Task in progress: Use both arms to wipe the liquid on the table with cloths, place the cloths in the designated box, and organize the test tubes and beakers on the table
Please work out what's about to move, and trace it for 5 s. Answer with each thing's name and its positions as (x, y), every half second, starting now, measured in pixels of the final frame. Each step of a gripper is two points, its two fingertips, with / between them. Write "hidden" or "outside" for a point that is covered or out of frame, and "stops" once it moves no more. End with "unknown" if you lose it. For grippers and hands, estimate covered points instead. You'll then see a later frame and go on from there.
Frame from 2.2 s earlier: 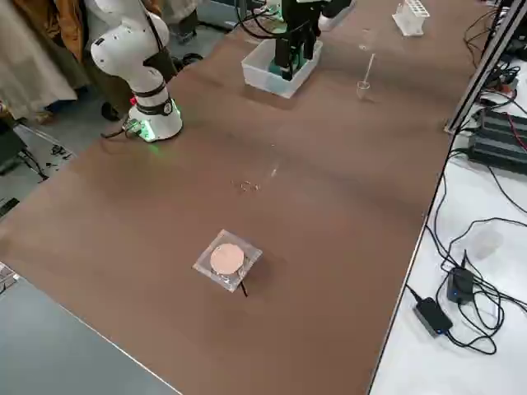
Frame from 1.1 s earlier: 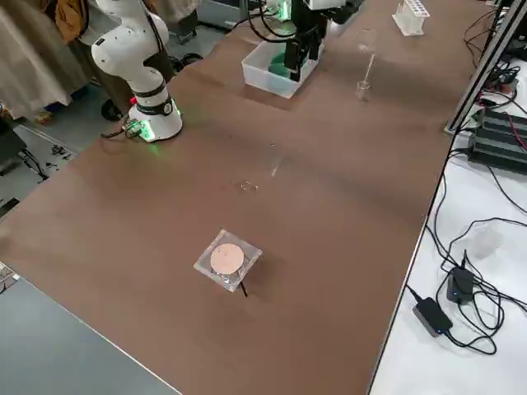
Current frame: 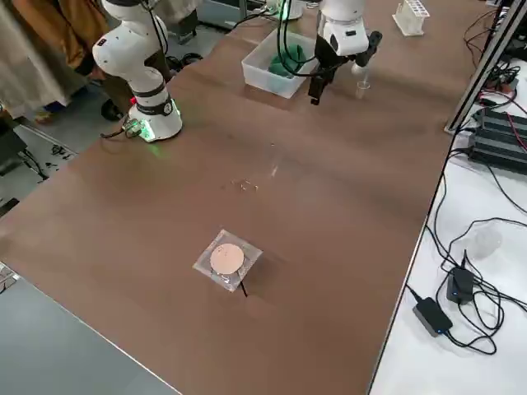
green cloth: (290, 58) (290, 58) (290, 58) (290, 58) (290, 57) (291, 54) (315, 45) (339, 36) (359, 29) stops
robot's left gripper: (323, 13)/(338, 9) (307, 41)/(322, 36) (291, 53)/(307, 49) (287, 55)/(304, 51) (288, 55)/(296, 53) (298, 48)/(298, 48) (321, 18)/(321, 18) (358, 3)/(358, 3) (365, 19)/(365, 19) (369, 30)/(369, 29) (370, 18)/(371, 18)
robot's right gripper: (315, 103)/(328, 82) (320, 103)/(331, 83) (333, 103)/(341, 84) (333, 108)/(340, 90) (331, 112)/(340, 94) (331, 112)/(340, 94) (331, 107)/(339, 89) (319, 75)/(329, 61) (306, 45)/(318, 35) (276, 54)/(288, 45) (277, 77)/(289, 68)

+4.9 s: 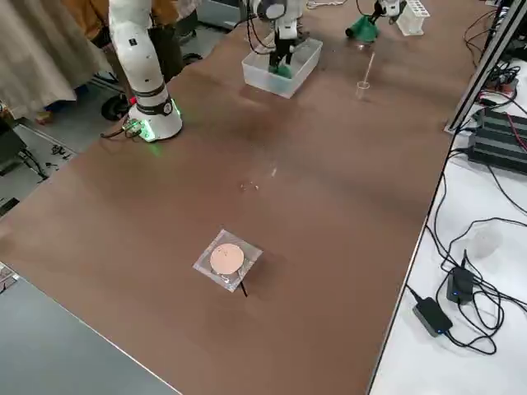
green cloth: (363, 30) (360, 23) (360, 23) (365, 36) (372, 53) (366, 40) (359, 27) (350, 19) (338, 16) (326, 13) (314, 28)
green cloth: (280, 72) (280, 72) (281, 71) (289, 66) (306, 58) (285, 100) (265, 141) (246, 169) (233, 179) (219, 189) (213, 191)
robot's left gripper: (372, 21)/(372, 20) (365, 9)/(365, 9) (366, 17)/(366, 17) (375, 43)/(375, 42) (382, 50)/(382, 50) (365, 44)/(365, 44) (359, 25)/(359, 25) (355, 13)/(355, 13) (361, 0)/(361, 0) outside (305, 8)/(306, 7)
robot's right gripper: (276, 73)/(288, 64) (279, 83)/(290, 75) (283, 82)/(286, 80) (293, 61)/(294, 61) (309, 62)/(310, 62) (297, 119)/(298, 117) (266, 159)/(268, 158) (245, 182)/(246, 180) (227, 204)/(229, 201) (225, 194)/(226, 191) (248, 172)/(249, 170)

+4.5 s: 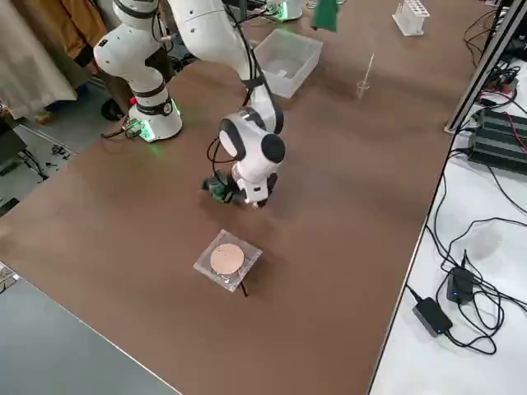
green cloth: (326, 13) (314, 28) (302, 43) (290, 58) stops
green cloth: (219, 189) (213, 191) (207, 194) (202, 196) (226, 184) (245, 173) (245, 172) (245, 170) (255, 168) (270, 164) (286, 161)
robot's left gripper: outside (305, 8)/(306, 7) (303, 26)/(307, 22) (318, 22)/(325, 14) (361, 32)/(364, 26) (372, 44)/(372, 42) (378, 52)/(377, 50) (374, 55)/(373, 53) stops
robot's right gripper: (225, 194)/(226, 191) (248, 172)/(249, 170) (236, 193)/(237, 191) (210, 202)/(211, 199) (240, 172)/(240, 169) (248, 191)/(248, 188) (228, 209)/(229, 207) (238, 183)/(238, 181) (271, 181)/(271, 178) (269, 202)/(269, 199) (289, 162)/(289, 159)

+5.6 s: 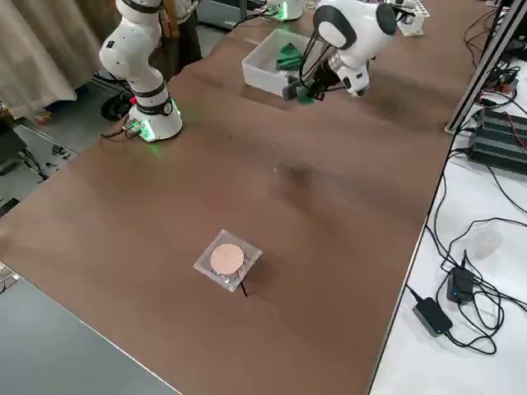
green cloth: (304, 94) (289, 68) (276, 50) (271, 64) (268, 69) stops
glass test tube: hidden hidden (373, 42) (391, 19) hidden hidden hidden hidden hidden hidden hidden
robot's left gripper: (374, 57)/(373, 56) (381, 46)/(381, 46) (378, 17)/(378, 16) (400, 1)/outside outside outside outside outside outside outside outside
robot's right gripper: (308, 94)/(308, 92) (291, 64)/(292, 62) (277, 49)/(278, 47) (281, 54)/(289, 44) (329, 62)/(328, 45) (347, 73)/(341, 58) (351, 72)/(344, 54) (356, 75)/(342, 57) (354, 82)/(336, 69) (363, 96)/(344, 88) (364, 101)/(345, 94)

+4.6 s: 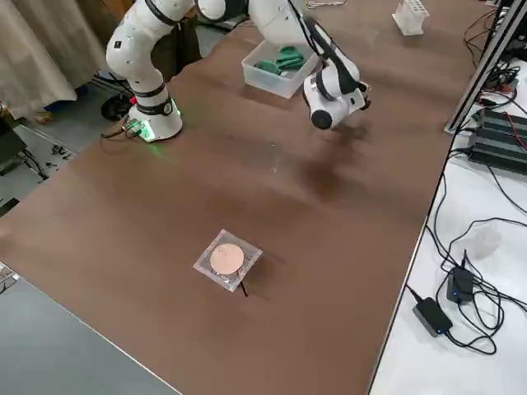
small glass beaker: (364, 92) (364, 92) (364, 92) (364, 92) (366, 91) (369, 91) hidden hidden hidden (284, 184) (239, 203)
robot's right gripper: (365, 97)/(346, 89) (365, 101)/(346, 95) (367, 92)/(348, 85) (368, 90)/(350, 83) (366, 85)/(357, 81) (371, 87)/(363, 85) (377, 113)/(367, 111) (358, 137)/(346, 134) (336, 157)/(323, 151) (297, 177)/(284, 169) (257, 199)/(244, 189)

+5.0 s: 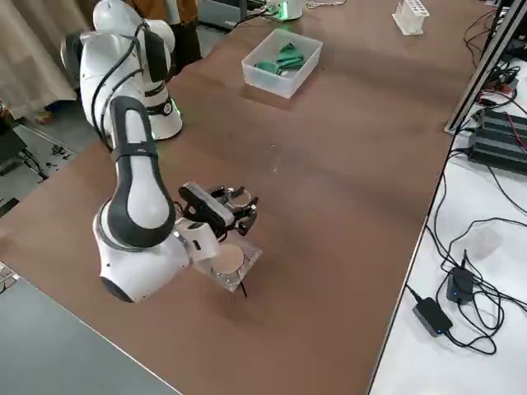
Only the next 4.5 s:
small glass beaker: (239, 203) (229, 221) (228, 230) (227, 240) (226, 247) stops
robot's right gripper: (257, 199)/(244, 189) (249, 217)/(237, 207) (238, 236)/(228, 224) (245, 241)/(235, 228) (245, 246)/(233, 230) (243, 252)/(226, 229) (211, 263)/(196, 235) (235, 235)/(214, 206) (310, 185)/(286, 159) (363, 158)/(343, 133)

